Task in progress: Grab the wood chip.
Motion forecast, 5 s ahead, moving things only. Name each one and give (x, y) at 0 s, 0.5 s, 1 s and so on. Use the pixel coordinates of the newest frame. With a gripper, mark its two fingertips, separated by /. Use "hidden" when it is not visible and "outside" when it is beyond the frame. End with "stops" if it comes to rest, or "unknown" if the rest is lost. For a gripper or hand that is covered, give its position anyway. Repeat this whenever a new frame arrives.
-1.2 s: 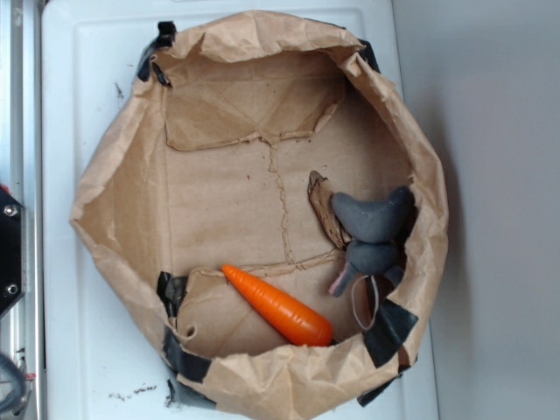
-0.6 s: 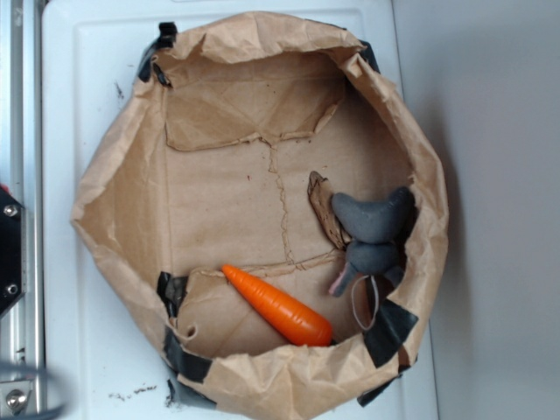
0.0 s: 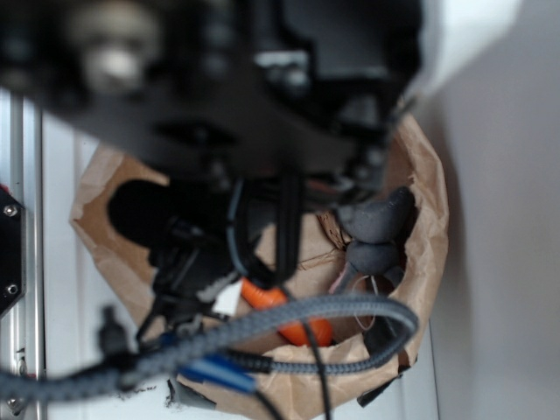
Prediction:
gray plush bunny: (372, 236) (372, 236) (372, 236) (373, 238) (373, 241) (368, 245) stops
black robot gripper: (236, 219)/(254, 144) (251, 226)/(268, 153) (294, 233)/(312, 166) (341, 224)/(356, 177) (345, 216)/(355, 186) (333, 210)/(343, 182) (295, 187)/(320, 138) (309, 172)/(337, 119) (321, 179)/(350, 124) (325, 210)/(351, 156) (327, 219)/(345, 178)

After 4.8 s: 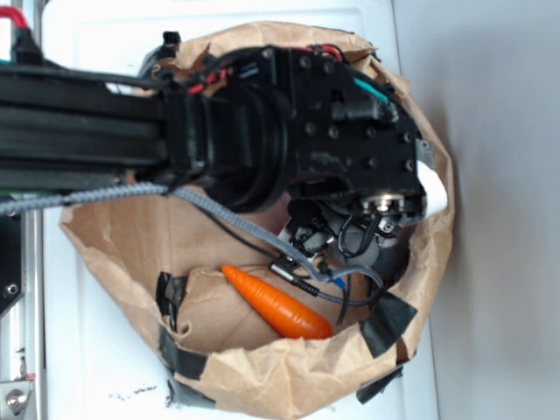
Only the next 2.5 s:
gray plush bunny: (365, 248) (367, 248) (368, 249) (342, 204) (316, 159) (296, 123)
black robot gripper: (326, 224)/(348, 170) (329, 215)/(342, 188) (329, 220)/(339, 199) (299, 172)/(311, 150) (269, 123)/(282, 101) (245, 84)/(260, 61)

